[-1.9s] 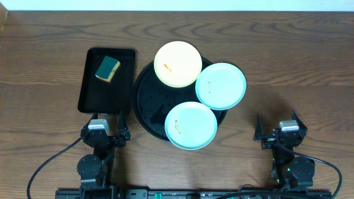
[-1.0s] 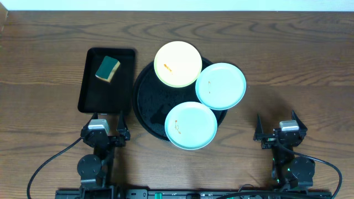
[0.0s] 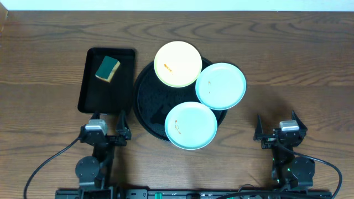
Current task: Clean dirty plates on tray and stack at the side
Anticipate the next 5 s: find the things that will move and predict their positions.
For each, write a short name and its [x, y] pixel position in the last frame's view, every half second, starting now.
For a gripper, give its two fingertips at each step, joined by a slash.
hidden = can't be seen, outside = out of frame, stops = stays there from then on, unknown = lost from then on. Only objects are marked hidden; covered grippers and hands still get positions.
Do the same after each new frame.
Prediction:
green and yellow sponge: [108, 69] [108, 69] [108, 69] [108, 69] [108, 69] [107, 70] [107, 71] [107, 73] [109, 75] [114, 76] [113, 82]
robot's left gripper: [99, 111]/[122, 110] [73, 80]/[105, 79] [77, 51]/[105, 46] [77, 65]/[103, 62] [88, 72]/[110, 70] [97, 71]/[114, 72] [100, 81]/[116, 80] [99, 75]/[115, 73] [103, 83]/[112, 81] [114, 79]/[115, 79] [108, 88]/[119, 87]

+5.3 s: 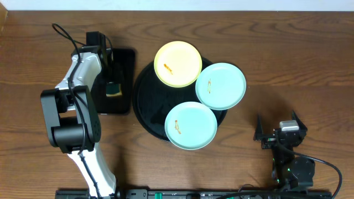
green and yellow sponge: [113, 85] [113, 85] [113, 85] [111, 81] [110, 77] [110, 76] [109, 74] [107, 72] [106, 71] stops
robot's left gripper: [104, 82]/[120, 80] [106, 75]/[117, 74] [105, 79]/[120, 77] [109, 75]/[113, 74] [107, 70]/[109, 70] [107, 69]/[109, 69] [104, 62]/[106, 61] stops
robot's right gripper: [258, 114]/[290, 111] [258, 114]/[290, 111] [258, 114]/[290, 111] [258, 114]/[290, 111] [258, 114]/[290, 111] [254, 115]/[285, 110] [258, 108]/[290, 105] [240, 96]/[253, 98] [215, 126]/[227, 128] [211, 129]/[220, 131] [213, 131]/[213, 131]

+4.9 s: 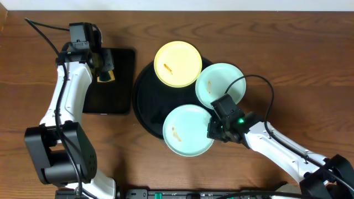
green and yellow sponge: [105, 70] [105, 70] [111, 80] [112, 80] [112, 80] [108, 69] [99, 55] [97, 55] [96, 54] [103, 56] [124, 70]
light blue plate: [189, 130] [187, 99] [188, 101] [188, 103] [189, 104] [187, 96] [193, 89] [190, 88] [186, 95] [188, 104] [184, 106]
robot's left gripper: [102, 62]/[104, 62] [102, 62]/[104, 62] [106, 73]/[114, 73] [103, 79]/[118, 77] [108, 81]/[118, 80] [106, 66]/[107, 66] [99, 54]/[100, 54] [95, 58]/[97, 58] [96, 54]/[97, 54] [99, 50]/[100, 49] [126, 71]/[127, 71]
robot's right gripper: [213, 132]/[213, 132] [214, 97]/[214, 97] [212, 97]/[212, 97] [212, 99]/[212, 99] [211, 100]/[211, 100] [209, 87]/[209, 87] [213, 80]/[213, 80] [211, 82]/[211, 82] [210, 93]/[210, 93] [214, 104]/[214, 104] [210, 106]/[210, 106]

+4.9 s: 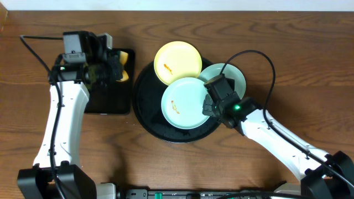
green and yellow sponge: [120, 66] [142, 84] [162, 107] [173, 118] [172, 119] [171, 119] [171, 117] [170, 114] [170, 110] [168, 102] [162, 92]
light blue plate: [187, 103] [176, 114] stops
robot's left gripper: [121, 67]/[122, 67] [140, 82]/[142, 82] [165, 109]/[166, 110] [171, 119]/[172, 119] [171, 121]/[172, 121] [169, 121]/[170, 122] [168, 121]/[169, 121] [166, 117]/[167, 117] [166, 111]/[167, 111] [169, 104]/[170, 104] [167, 81]/[168, 81]
robot's right gripper: [212, 104]/[212, 104] [201, 114]/[201, 114] [200, 113]/[200, 113] [200, 114]/[200, 114] [200, 114]/[200, 114] [200, 116]/[200, 116] stops

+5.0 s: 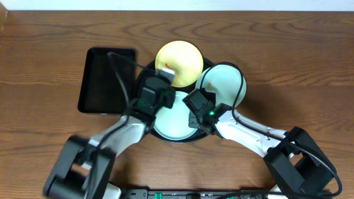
green and yellow sponge: [165, 94] [117, 71] [114, 82] [117, 86] [114, 84] [106, 75] [100, 80] [99, 83] stops
light blue plate: [176, 115] [175, 104] [176, 85] [173, 78] [194, 74] [261, 64] [293, 69] [284, 78] stops
robot's left gripper: [169, 84]/[170, 85] [114, 69]/[116, 68] [111, 83]/[112, 82] [117, 86]/[118, 86] [117, 87]/[118, 86] [110, 73]/[111, 73] [98, 82]/[99, 81] [97, 84]/[98, 83] stops
robot's right gripper: [200, 118]/[200, 118] [197, 96]/[197, 96] [194, 69]/[194, 69] [185, 66]/[185, 66] [189, 72]/[189, 72] [292, 63]/[292, 63] [320, 76]/[320, 76] [309, 76]/[317, 80] [273, 67]/[284, 66] [244, 76]/[253, 74] [241, 88]/[247, 87]

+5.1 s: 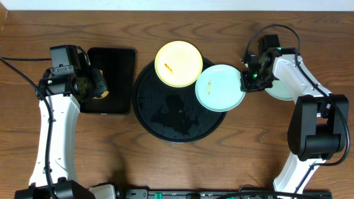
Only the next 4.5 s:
green and yellow sponge: [100, 84] [99, 83] [111, 80] [139, 86] [164, 101] [180, 111] [182, 113] [183, 113] [184, 110] [187, 102]
light blue plate: [221, 88] [213, 97] [196, 105] [190, 113] stops
robot's left gripper: [98, 86]/[99, 85] [98, 86]/[99, 85] [106, 79]/[107, 79] [144, 86]/[145, 86] [172, 100]/[173, 100] [177, 113]/[178, 113] [182, 113]/[183, 113] [182, 113]/[183, 113] [184, 109]/[185, 109] [187, 102]/[188, 103]
robot's right gripper: [242, 89]/[245, 89] [244, 84]/[244, 84] [213, 102]/[213, 102] [215, 111]/[215, 111] [215, 113]/[215, 113] stops

